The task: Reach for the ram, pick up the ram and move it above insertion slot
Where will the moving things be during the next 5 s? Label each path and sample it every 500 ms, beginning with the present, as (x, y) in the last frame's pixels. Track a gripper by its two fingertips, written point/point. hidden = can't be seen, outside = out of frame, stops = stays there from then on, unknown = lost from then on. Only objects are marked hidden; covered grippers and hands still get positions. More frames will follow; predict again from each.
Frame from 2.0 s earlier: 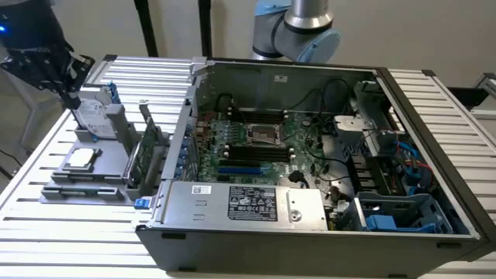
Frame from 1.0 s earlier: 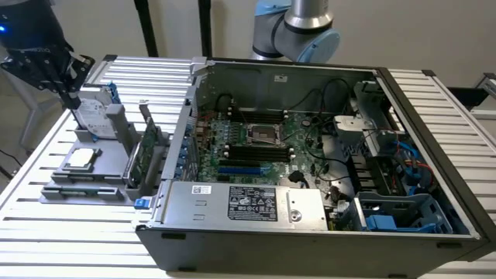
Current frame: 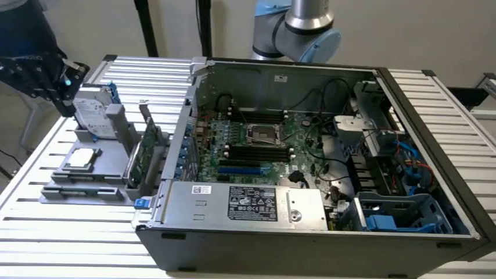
gripper: (73, 112)/(73, 112) (68, 122)/(67, 122) (60, 133)/(60, 133) (57, 134)/(57, 134) stops

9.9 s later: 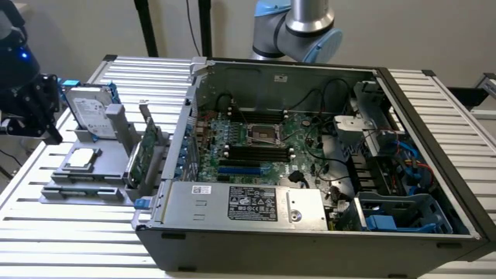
gripper: (57, 144)/(57, 144) (58, 144)/(57, 144) (58, 142)/(56, 147) (60, 141)/(56, 151) (63, 145)/(58, 155) (65, 149)/(60, 159) (67, 153)/(62, 163) (70, 157)/(64, 167) (72, 160)/(66, 170) (74, 164)/(69, 174) (76, 167)/(71, 177)

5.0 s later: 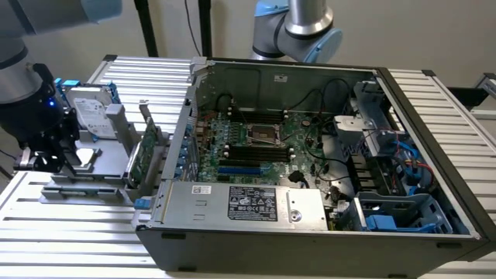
gripper: (76, 167)/(71, 177) (78, 170)/(73, 180) (80, 173)/(75, 183) (81, 176)/(77, 186) (83, 180)/(78, 190) (86, 185)/(81, 195) (88, 188)/(84, 198) (89, 190)/(84, 199) (88, 190)/(84, 200) (88, 192)/(85, 198) (87, 194)/(86, 196)

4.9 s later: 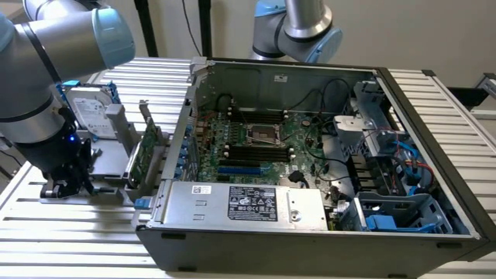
green RAM stick: (81, 192) (81, 192) (81, 192) (80, 192) (77, 188) (74, 185) (71, 181) (67, 174) (64, 167) (63, 159) (63, 150)
gripper: (87, 194)/(86, 196) (87, 194)/(86, 195) (87, 194)/(86, 195) (87, 194)/(86, 195) (86, 192)/(85, 193) (84, 189)/(83, 190) (80, 183)/(79, 185) (76, 176)/(75, 177) (74, 168)/(73, 169) (73, 160)/(73, 162) (74, 152)/(74, 154)

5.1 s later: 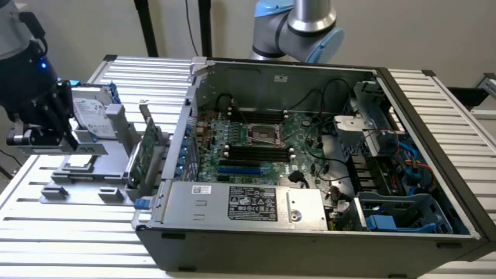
green RAM stick: (63, 149) (67, 140) (74, 131) (84, 125) (94, 118) (105, 113) (120, 112) (136, 110) (152, 109) (168, 108) (184, 108)
gripper: (74, 150)/(74, 152) (79, 141)/(78, 142) (89, 132)/(89, 133) (102, 124)/(101, 126) (114, 117)/(113, 119) (125, 112)/(125, 113) (139, 110)/(139, 112) (158, 110)/(158, 111) (174, 109)/(173, 110) (190, 108)/(190, 110) (205, 108)/(205, 109)

